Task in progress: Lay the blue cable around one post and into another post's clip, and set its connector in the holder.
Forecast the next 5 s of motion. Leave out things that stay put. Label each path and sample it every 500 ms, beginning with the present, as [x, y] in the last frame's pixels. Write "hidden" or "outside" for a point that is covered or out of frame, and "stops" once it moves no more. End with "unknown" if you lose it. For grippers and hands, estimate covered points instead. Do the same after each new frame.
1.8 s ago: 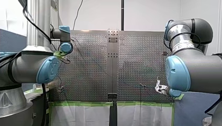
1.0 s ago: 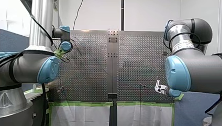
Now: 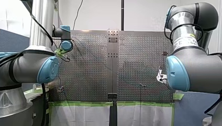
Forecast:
blue cable: [108, 67] [108, 66] [108, 64] stops
robot's right gripper: [165, 79] [165, 71] [164, 63] [164, 53] [167, 48] [169, 53] [168, 50] [169, 52] [168, 54] [168, 53] [168, 52]

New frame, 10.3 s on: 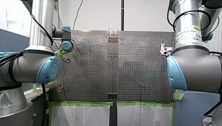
robot's left gripper: [69, 45] [68, 47] [67, 48] [66, 47] [65, 48] [66, 47] [66, 54] [75, 57] [80, 60] [87, 61] [92, 66]

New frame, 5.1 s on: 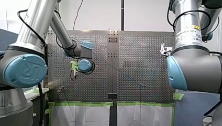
robot's left gripper: [93, 67] [96, 69] [102, 71] [100, 76] [105, 77] [104, 77] [102, 77] [96, 75] [89, 71] [88, 74] [88, 75]

